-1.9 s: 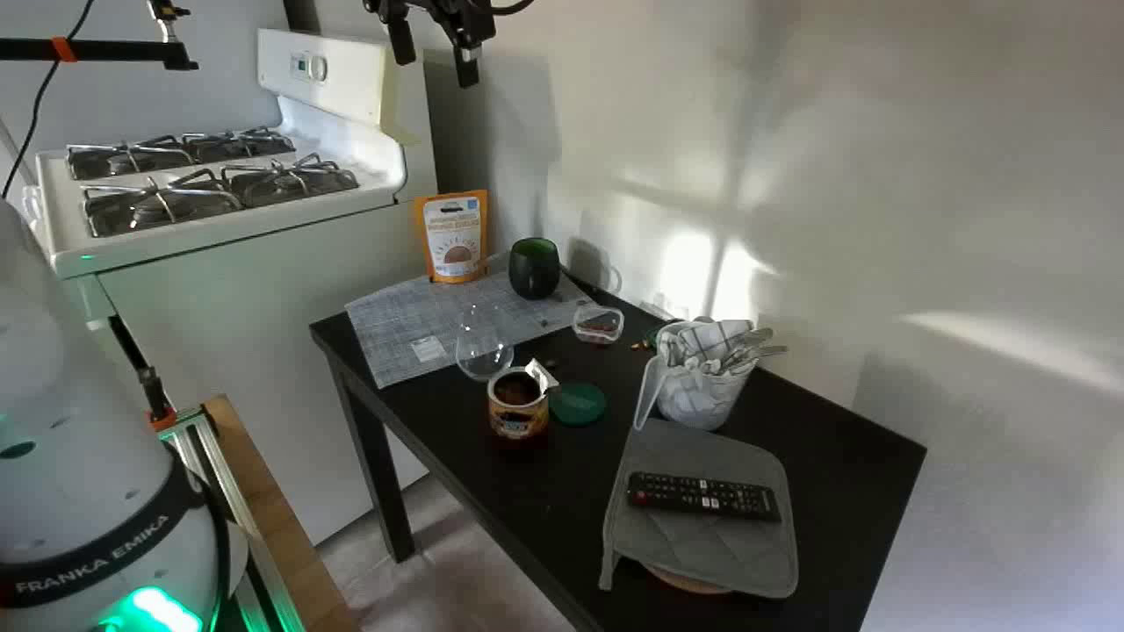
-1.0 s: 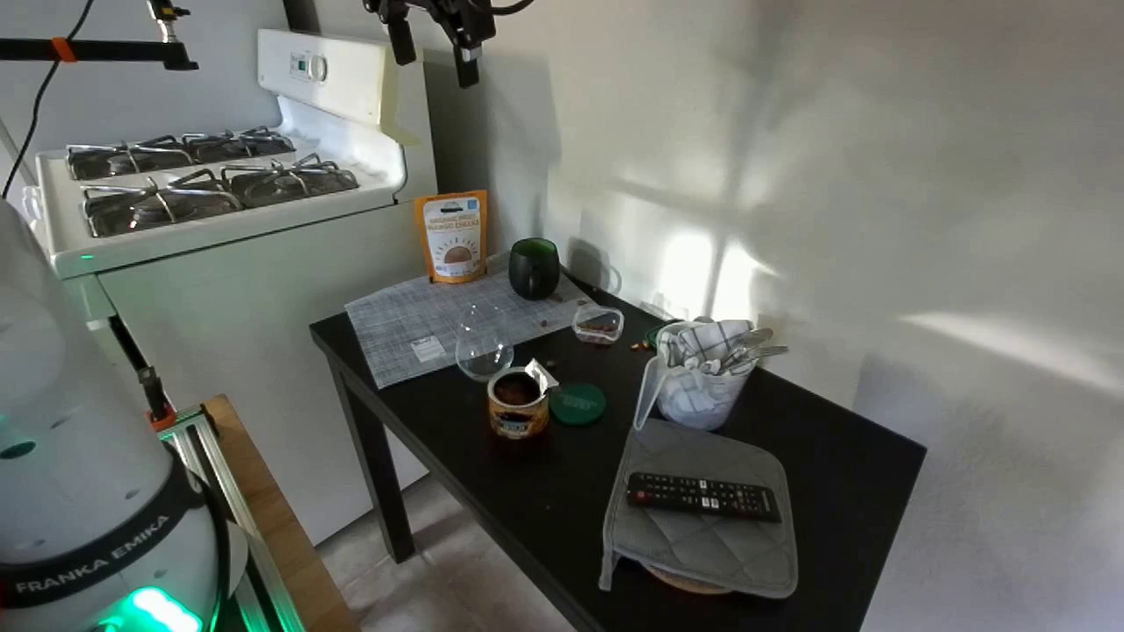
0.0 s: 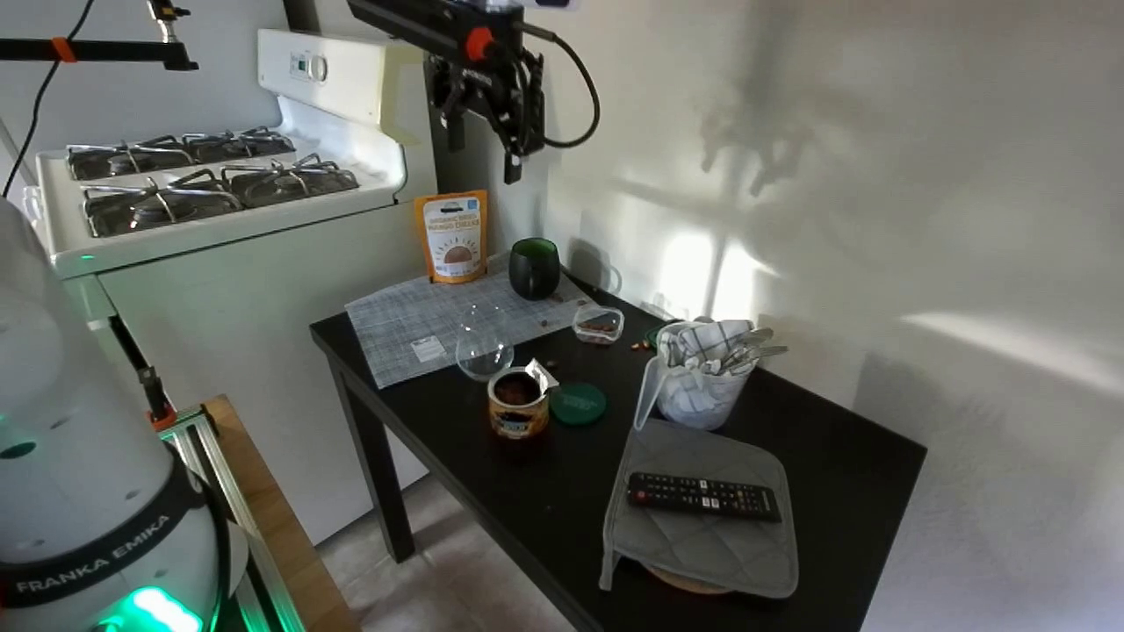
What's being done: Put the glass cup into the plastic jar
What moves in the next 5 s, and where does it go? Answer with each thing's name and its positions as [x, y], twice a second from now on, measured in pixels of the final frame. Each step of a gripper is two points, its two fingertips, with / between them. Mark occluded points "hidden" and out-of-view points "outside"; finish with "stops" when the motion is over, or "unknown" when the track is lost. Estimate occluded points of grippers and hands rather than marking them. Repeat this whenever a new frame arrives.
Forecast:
gripper: [513, 181]/[460, 153] [521, 210]/[470, 177] [520, 231]/[470, 198] [540, 289]/[500, 251] [547, 280]/[510, 240] [540, 289]/[503, 250] [524, 321]/[486, 282] [518, 337]/[478, 300] [525, 341]/[485, 308] [517, 343]/[494, 325] [505, 345]/[503, 343]

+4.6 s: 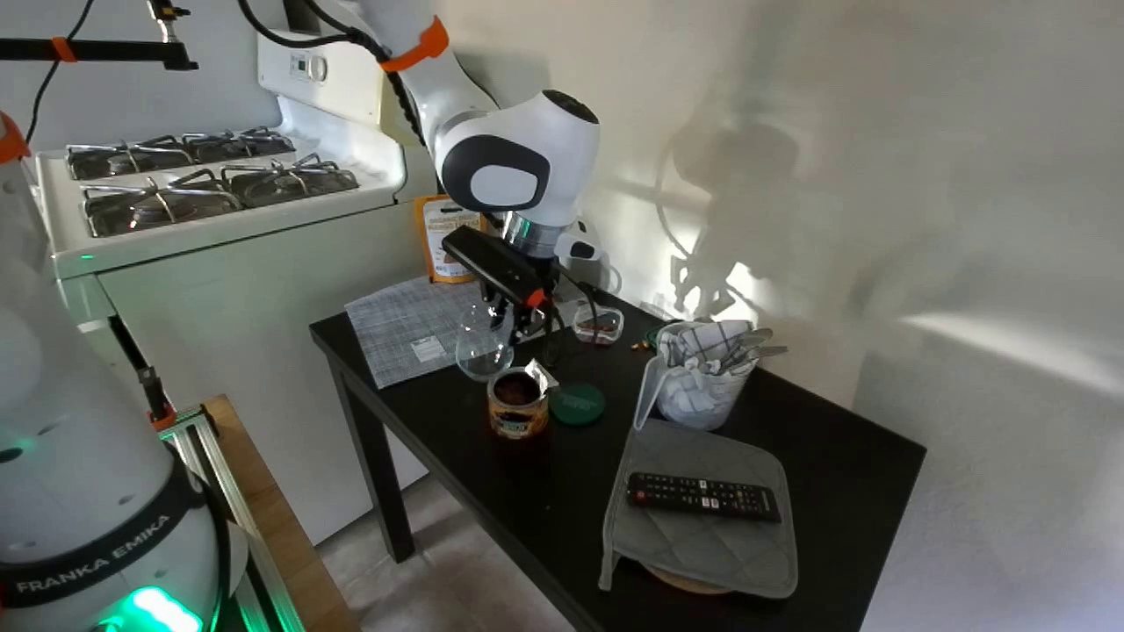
clear glass cup: [483, 342] [499, 321] [514, 299] [532, 279] [586, 269] [569, 246] [592, 248] [648, 264] [704, 280] [702, 305] [707, 319]
gripper: [514, 343]/[496, 329] [505, 345]/[503, 343] [510, 338]/[508, 336] [548, 291]/[546, 290] [600, 279]/[598, 277] [581, 260]/[579, 257] [603, 263]/[602, 260] [724, 280]/[722, 277] [735, 285]/[733, 283] [717, 313]/[716, 311] [722, 325]/[721, 323]

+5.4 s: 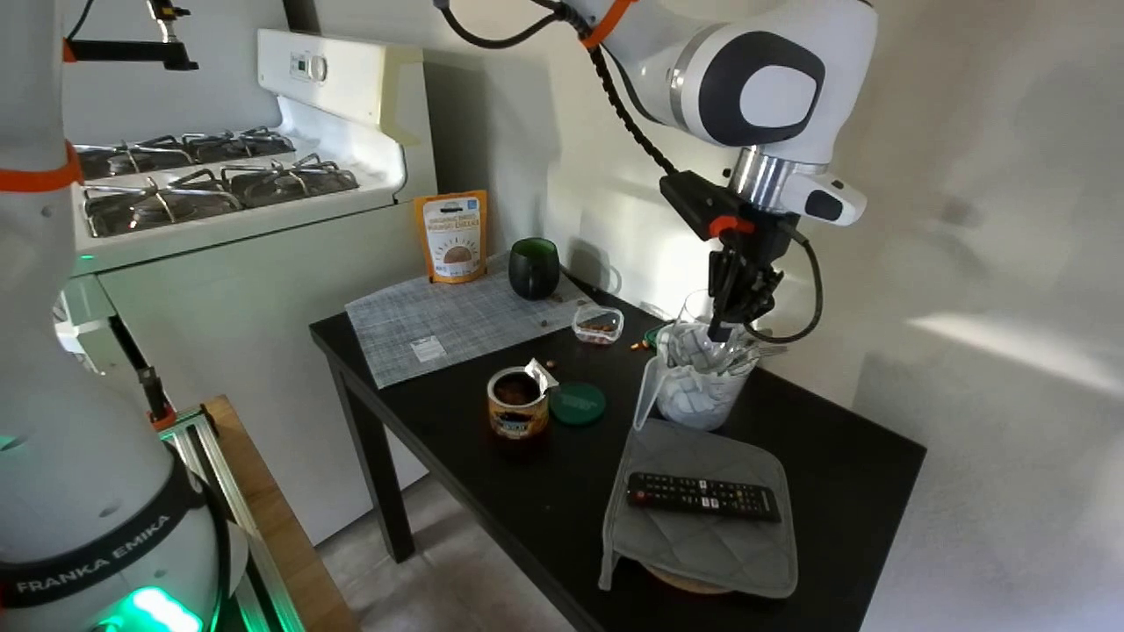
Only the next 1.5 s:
gripper: [719, 341]/[718, 339] [717, 349]/[716, 347] [713, 357]/[704, 344] [731, 308]/[704, 277]

